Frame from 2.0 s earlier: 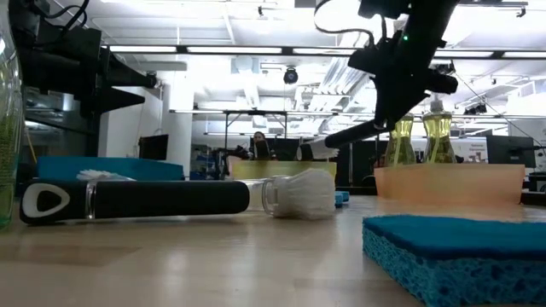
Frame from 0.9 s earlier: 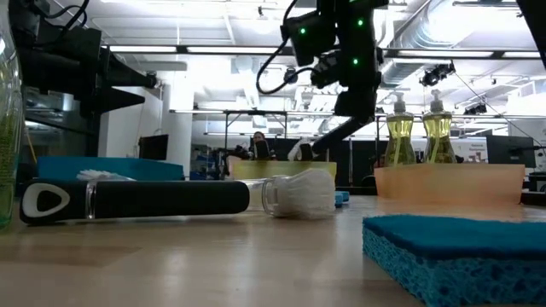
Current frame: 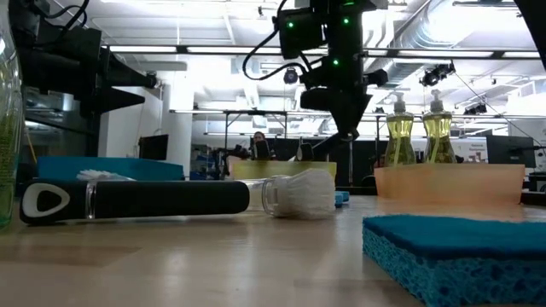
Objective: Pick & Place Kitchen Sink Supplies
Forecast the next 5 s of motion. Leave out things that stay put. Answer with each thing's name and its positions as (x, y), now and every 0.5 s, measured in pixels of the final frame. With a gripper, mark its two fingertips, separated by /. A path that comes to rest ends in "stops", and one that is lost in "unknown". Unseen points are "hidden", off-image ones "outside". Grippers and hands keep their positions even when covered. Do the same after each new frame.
black-handled dish brush: (318, 151) (305, 153) (291, 155) (280, 156) (278, 157) (274, 160) (269, 164) stops
robot's right gripper: (347, 136)/(352, 133) (326, 138)/(333, 136) (310, 137)/(318, 138) (306, 137)/(314, 138) (299, 135)/(309, 138) (285, 130)/(300, 135) (271, 113)/(294, 124) (268, 87)/(285, 106) (321, 93)/(336, 117) (402, 117)/(415, 142) (355, 149)/(381, 166)

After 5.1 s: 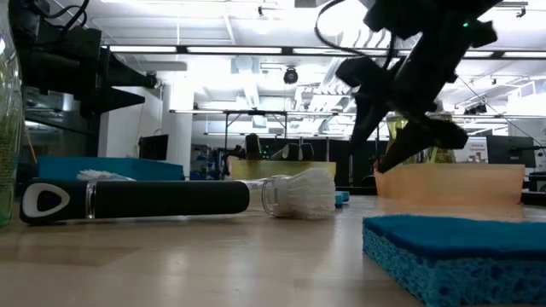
blue sponge: (330, 199) (330, 199) (330, 199) (329, 199) (327, 199) (344, 179) (326, 93) (305, 48) (294, 33) stops
robot's left gripper: (145, 102)/(151, 85) (145, 102)/(151, 85) (145, 102)/(151, 85) (145, 102)/(151, 85) (145, 102)/(151, 85) (145, 101)/(151, 85) (145, 103)/(151, 83) (145, 105)/(152, 78) (148, 100)/(151, 70) (164, 59)/(161, 27) (220, 33)/(225, 7)
robot's right gripper: (348, 156)/(375, 173) (320, 180)/(350, 196) (320, 197)/(342, 208) (329, 204)/(339, 208) (335, 207)/(335, 207) (364, 190)/(364, 190) (348, 105)/(348, 105) (316, 61)/(316, 61) (305, 51)/(305, 51) stops

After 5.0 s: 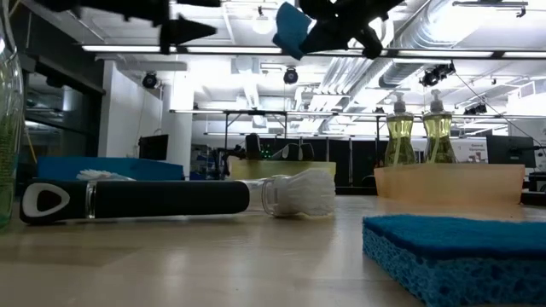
blue sponge: (292, 31) (289, 42) (288, 45) (286, 47) (284, 51) (254, 55) (190, 87) (160, 122) (149, 145) (149, 159) (149, 165)
robot's left gripper: (220, 33)/(225, 7) (269, 35)/(282, 13) (279, 37)/(292, 19) (285, 35)/(287, 31) (284, 36)/(284, 35) (257, 39)/(257, 38) (191, 77)/(191, 76) (157, 116)/(157, 116) (154, 151)/(155, 151) (154, 166)/(155, 166) (153, 166)/(155, 166)
robot's right gripper: (301, 50)/(301, 50) (300, 61)/(300, 61) (298, 62)/(298, 62) (299, 66)/(299, 66) (297, 66)/(297, 66) (286, 61)/(294, 72) (290, 68)/(304, 85) stops

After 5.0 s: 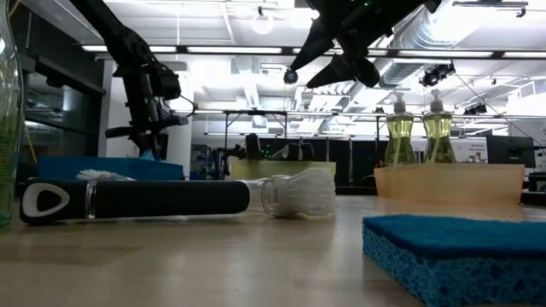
robot's left gripper: (153, 166)/(155, 166) (151, 167)/(159, 165) (151, 167)/(163, 165) (152, 164)/(163, 162) (159, 135)/(170, 131) (167, 91)/(175, 84) (164, 69)/(172, 60) (115, 49)/(120, 34) (79, 12)/outside outside outside
robot's right gripper: (291, 69)/(305, 85) (291, 69)/(305, 85) (292, 70)/(306, 86) (295, 75)/(310, 91) (294, 73)/(308, 90) (299, 55)/(312, 73) (324, 32)/(333, 53) (338, 35)/(345, 56) (344, 38)/(351, 58) (348, 43)/(354, 62) (349, 42)/(354, 62)

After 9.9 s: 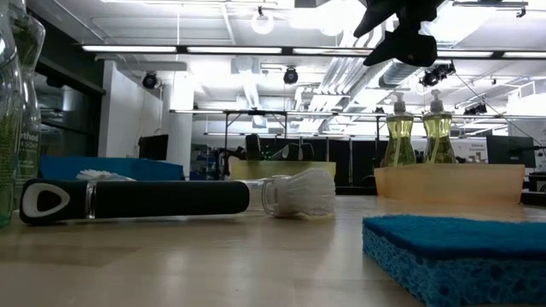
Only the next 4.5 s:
clear dish soap bottle: (15, 102) (22, 104) (26, 104) (30, 77) (34, 31) hidden hidden hidden hidden hidden
robot's left gripper: (1, 114)/outside (32, 110)/outside (34, 107)/(1, 86) (24, 97)/(5, 79) (31, 5)/outside outside outside outside outside outside
robot's right gripper: (354, 38)/(363, 63) (354, 36)/(362, 62) (352, 37)/(362, 63) (352, 36)/(362, 63) (353, 36)/(362, 62) (348, 31)/(356, 57) outside/(330, 27) outside outside outside

